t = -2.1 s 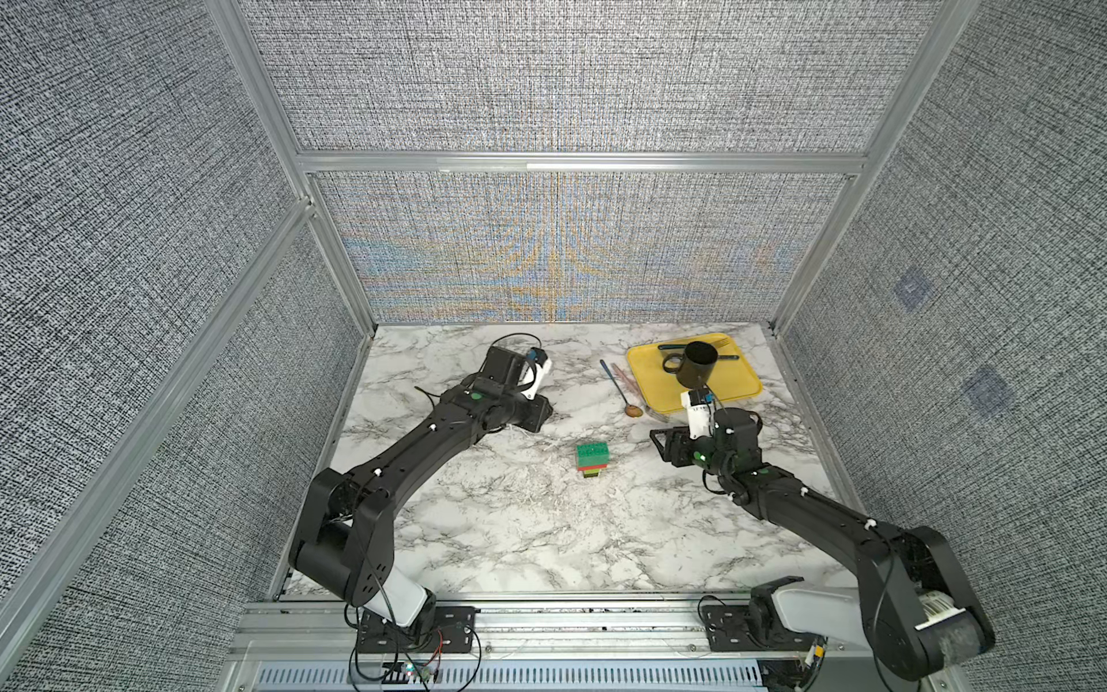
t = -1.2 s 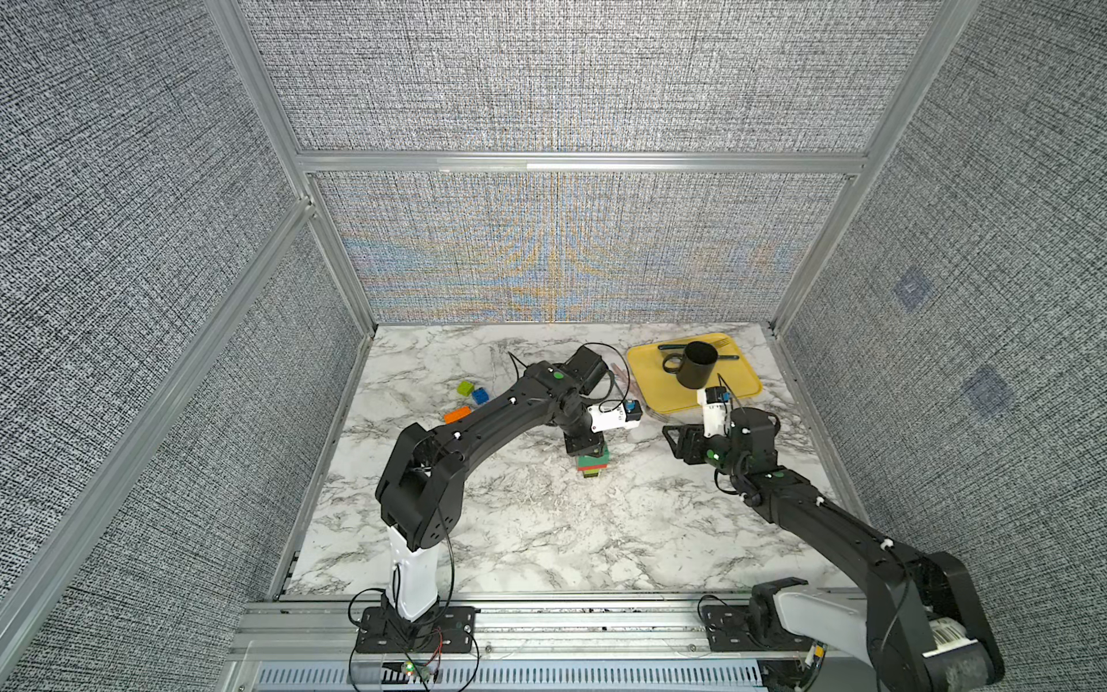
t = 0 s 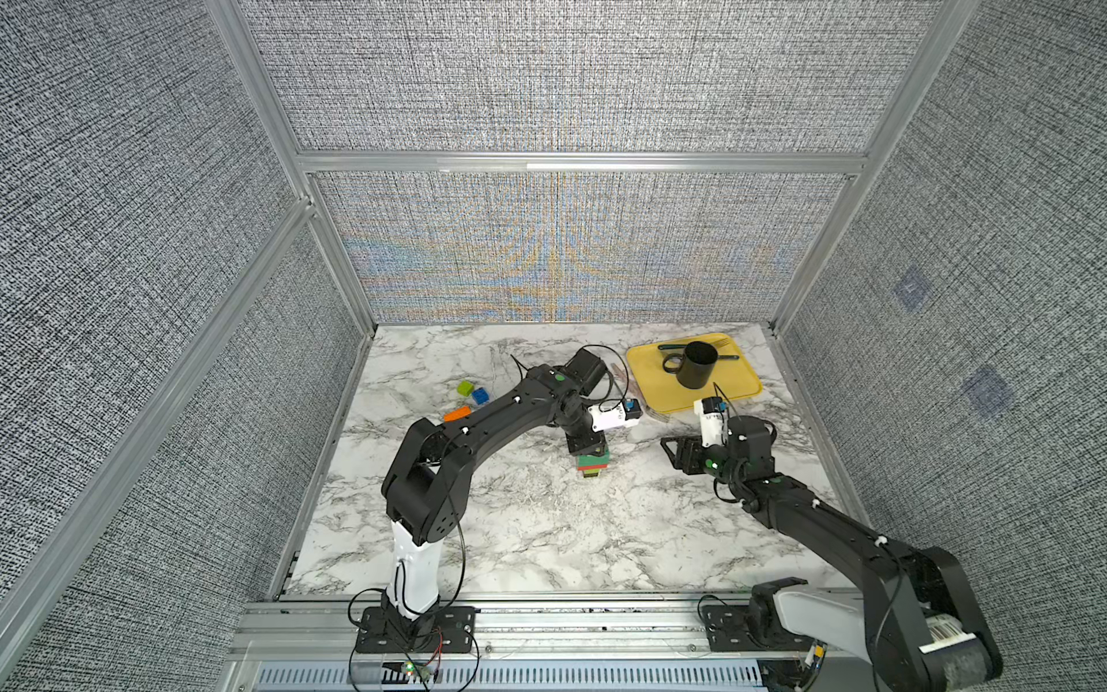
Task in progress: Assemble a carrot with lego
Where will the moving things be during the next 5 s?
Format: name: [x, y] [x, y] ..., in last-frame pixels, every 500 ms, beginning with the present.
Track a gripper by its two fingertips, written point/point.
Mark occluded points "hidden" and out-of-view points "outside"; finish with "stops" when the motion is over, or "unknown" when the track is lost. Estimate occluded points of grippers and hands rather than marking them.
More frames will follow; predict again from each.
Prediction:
orange lego brick: [457, 415] [457, 415] [457, 415] hidden [457, 415] [462, 417] [462, 417] [462, 419] [458, 417] [457, 417] [484, 426]
robot's left gripper: [598, 442]/[601, 455] [594, 444]/[597, 457] [590, 442]/[595, 460] [560, 415]/[573, 435] [446, 394]/[478, 403] [437, 409]/[462, 425] [448, 414]/[465, 426] [449, 415]/[464, 425] [454, 412]/[466, 421] [458, 411]/[467, 418] [477, 411]/[486, 419]

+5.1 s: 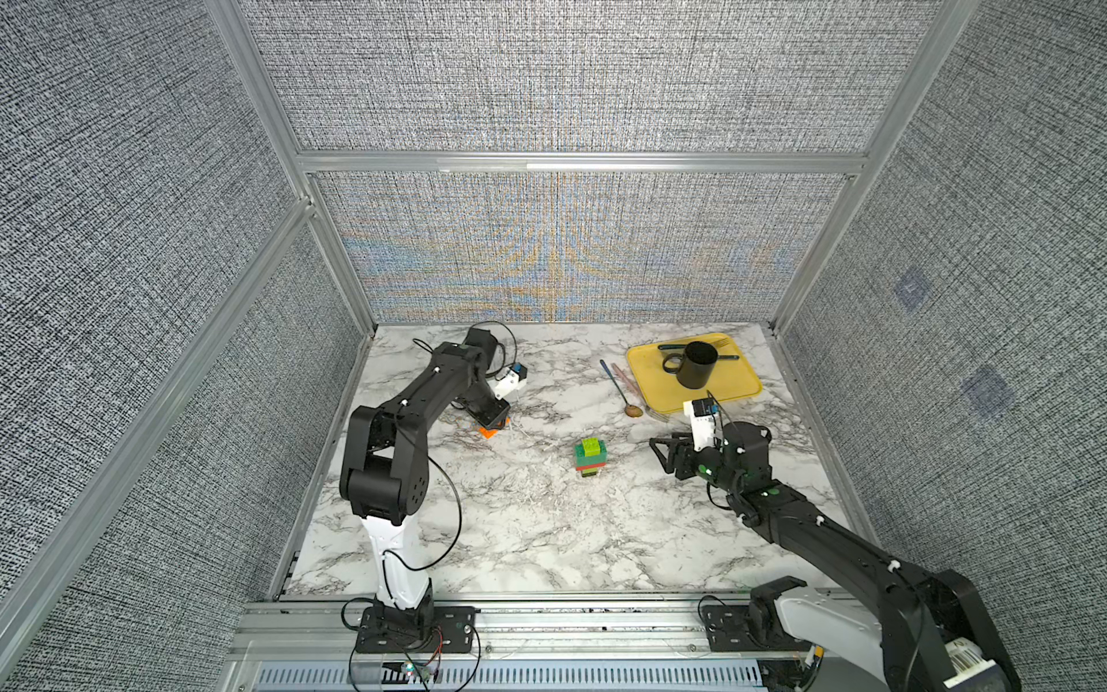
orange lego brick: [490, 427] [522, 443] [525, 447] hidden hidden [524, 448] [522, 446] hidden [580, 431] [595, 441] [593, 445]
robot's left gripper: [491, 419]/[501, 427] [523, 434]/[535, 439] [523, 438]/[540, 446] [523, 439]/[538, 446] [518, 445]/[533, 452] [519, 443]/[535, 450] [522, 439]/[534, 445] [529, 424]/[540, 432] [576, 430]/[582, 443] [588, 432]/[593, 446] [589, 436]/[594, 449]

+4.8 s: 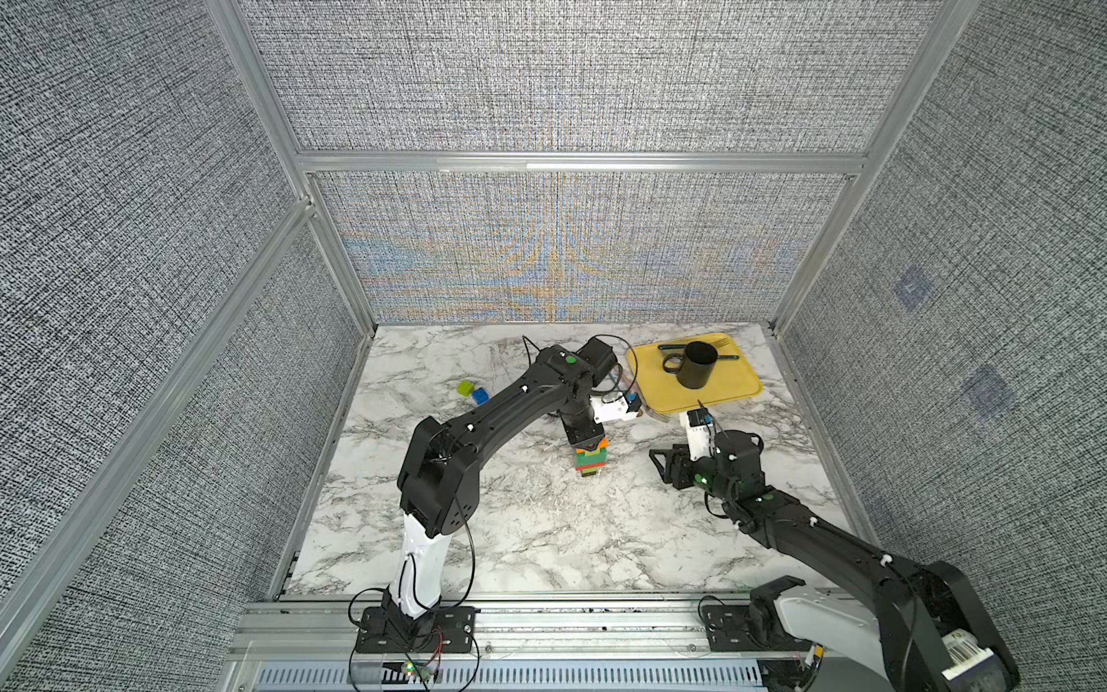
robot's left gripper: [589, 436]/[593, 449] [588, 438]/[593, 451] [587, 441]/[592, 454] [586, 429]/[597, 453] [560, 406]/[577, 431] [464, 397]/[496, 402] [460, 407]/[489, 404] [469, 400]/[493, 395] [477, 397]/[492, 393] [502, 435]/[516, 436] [513, 452]/[532, 454]

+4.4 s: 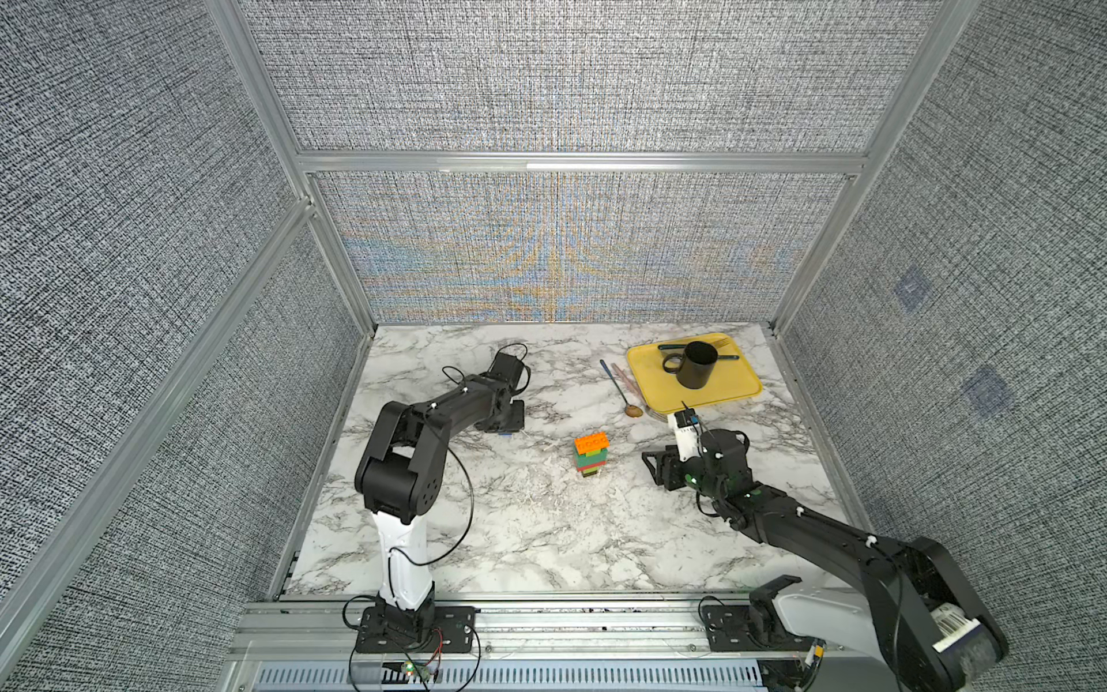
blue lego brick: hidden hidden hidden hidden [531, 434] [552, 432] [569, 437] stops
robot's left gripper: [499, 424]/[512, 424] [513, 449]/[532, 451] [512, 450]/[530, 452] [509, 453]/[526, 454] [512, 453]/[526, 455] [547, 428]/[559, 436] [564, 437]/[572, 450] stops
robot's right gripper: [643, 455]/[665, 450] [642, 456]/[664, 450] [640, 458]/[663, 452] [641, 458]/[663, 452] [640, 454]/[662, 448] [625, 422]/[641, 416] [604, 430]/[615, 427] stops

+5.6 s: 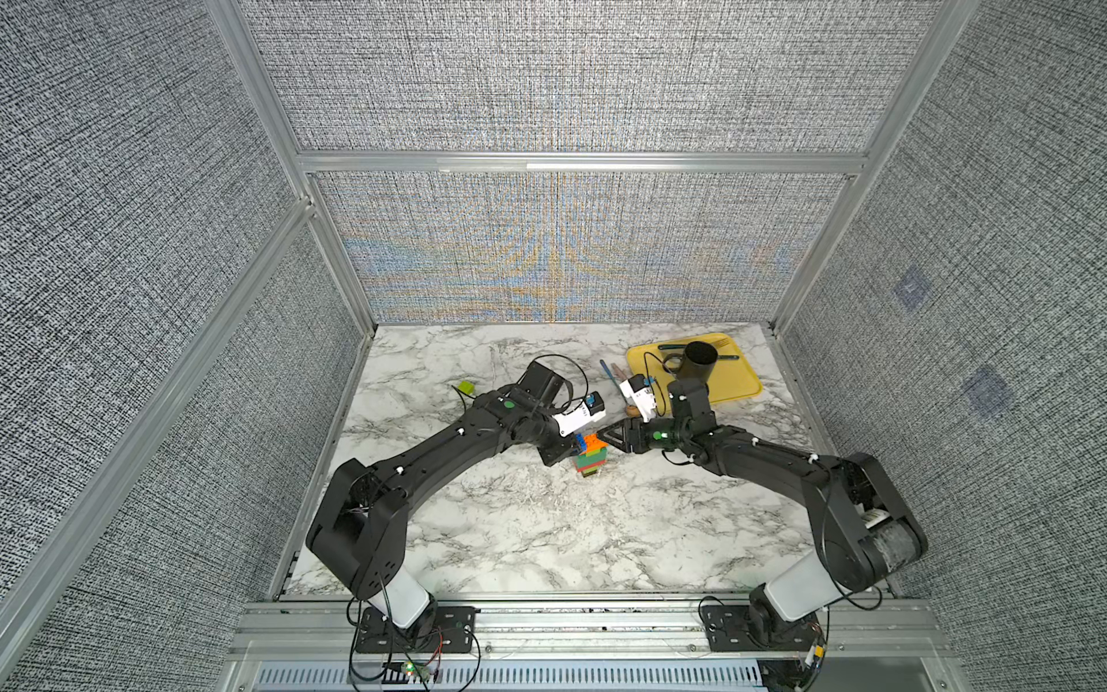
lime green lego brick: [465, 388] [465, 388] [465, 388] [465, 388] hidden hidden hidden [462, 386] hidden [540, 464] hidden
robot's left gripper: [571, 438]/[578, 451] [572, 438]/[578, 451] [570, 432]/[580, 450] [567, 427]/[579, 448] [461, 402]/[488, 401] [446, 394]/[470, 388] [448, 395]/[472, 393] [451, 390]/[469, 390] [462, 404]/[474, 404] [532, 457]/[542, 469] [561, 524]/[560, 540]
robot's right gripper: [598, 435]/[607, 432] [598, 434]/[608, 432] [598, 434]/[609, 431] [599, 421]/[612, 418] [612, 415]/[626, 412] [614, 416]/[628, 413] [614, 426]/[628, 424] [614, 425]/[628, 422] [623, 425]/[639, 421] [646, 430]/[665, 424] [655, 432]/[675, 428]

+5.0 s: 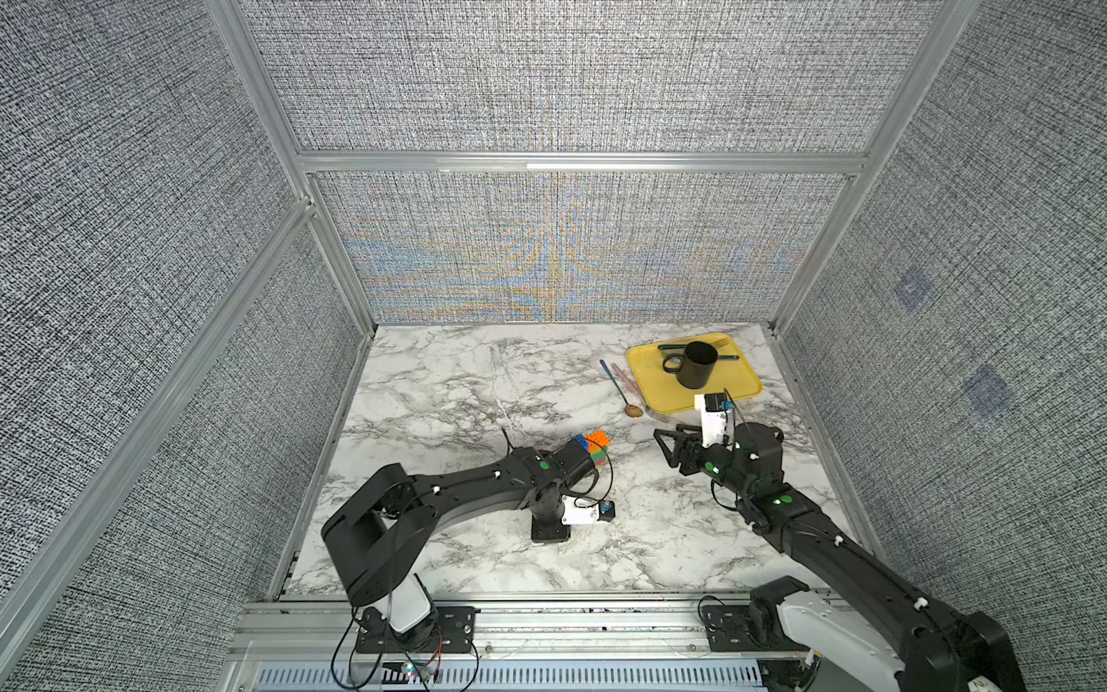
lime green lego brick: hidden hidden [557, 524] [557, 524] [555, 526] [579, 497] [608, 461] [638, 425] [640, 425] [637, 430] [630, 425]
robot's left gripper: [561, 524]/[560, 540] [557, 510]/[555, 537] [561, 453]/[573, 480] [500, 397]/[542, 414] [482, 396]/[526, 406] [485, 398]/[528, 408] [497, 426]/[539, 435] [545, 449]/[580, 478] [552, 435]/[586, 464] [539, 434]/[574, 462] [538, 438]/[574, 465]
robot's right gripper: [655, 432]/[675, 428] [657, 451]/[678, 447] [611, 527]/[624, 505] [562, 540]/[572, 513] [552, 539]/[558, 520] [550, 534]/[554, 522] [581, 493]/[585, 481] [634, 426]/[641, 418] [634, 431]/[641, 424] [633, 435]/[640, 429] [619, 441]/[625, 431]

